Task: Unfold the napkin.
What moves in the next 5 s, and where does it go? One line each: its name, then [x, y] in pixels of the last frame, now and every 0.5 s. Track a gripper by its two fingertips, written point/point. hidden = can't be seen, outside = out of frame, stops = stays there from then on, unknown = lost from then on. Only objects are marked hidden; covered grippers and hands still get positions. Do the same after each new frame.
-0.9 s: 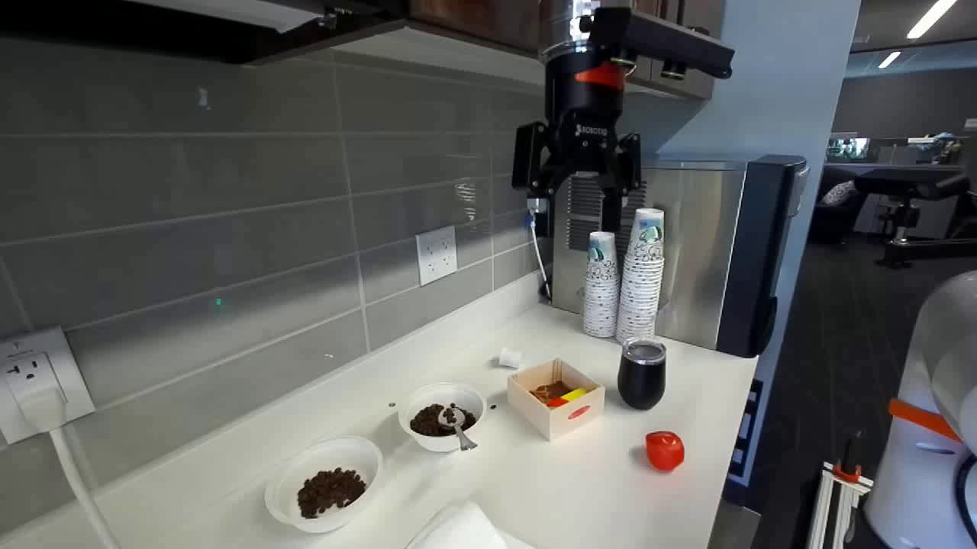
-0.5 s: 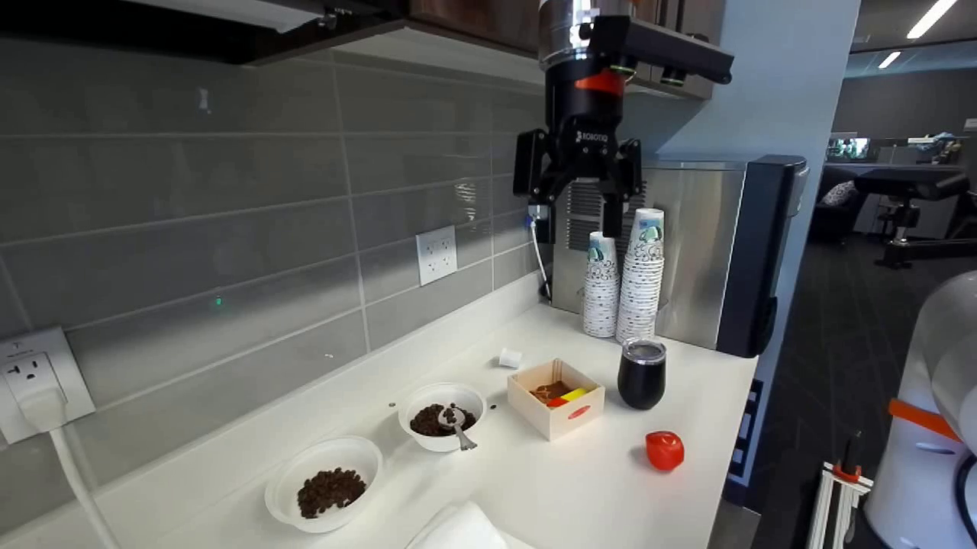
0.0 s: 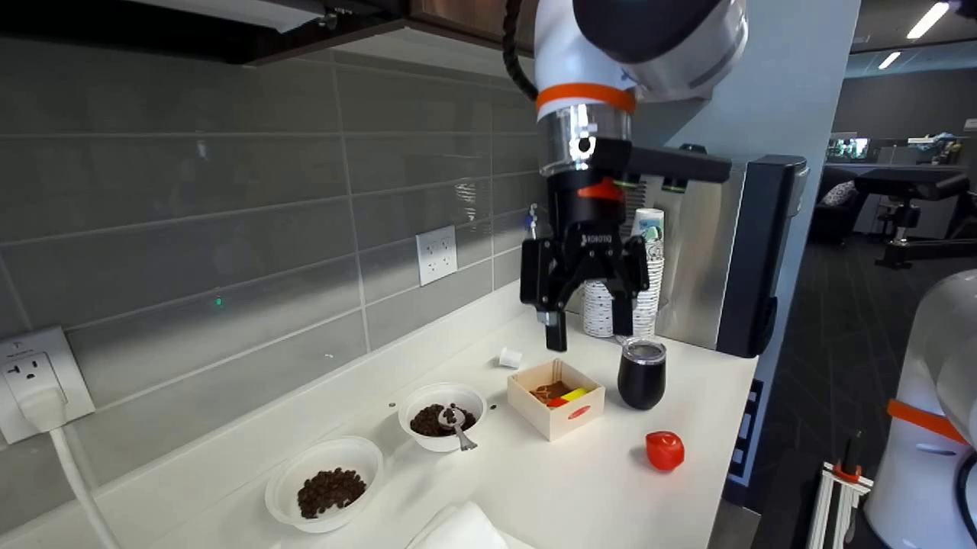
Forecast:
white napkin: [464, 535] [464, 535] [464, 535] [464, 535] [464, 535] [464, 535] [464, 535] [464, 535] [464, 535] [457, 531] [440, 525]
gripper: [622, 338]/[562, 353] [622, 456]/[566, 487] [579, 514]/[519, 547] outside outside outside outside outside outside outside outside

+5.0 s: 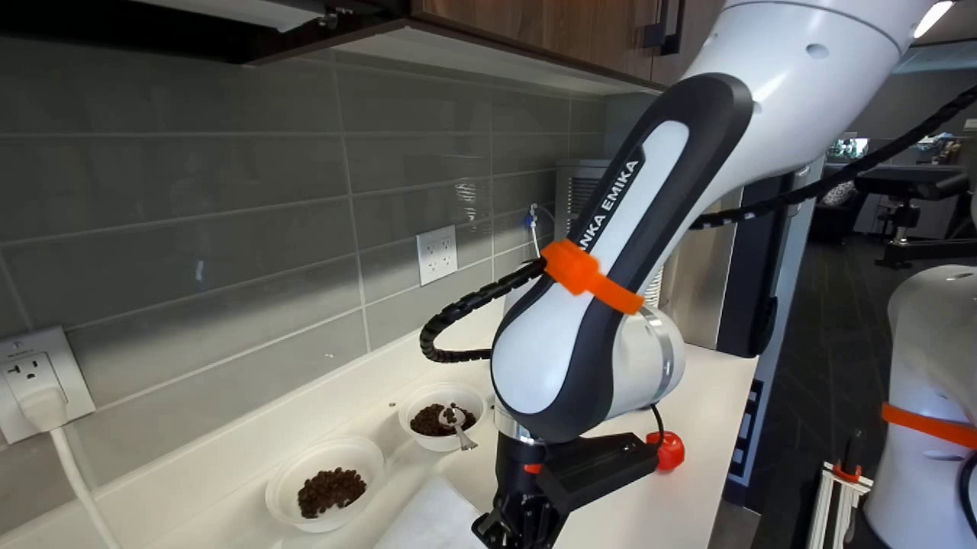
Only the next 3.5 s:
white napkin: [440, 525] [435, 510] [484, 520] [485, 538] hidden hidden hidden hidden

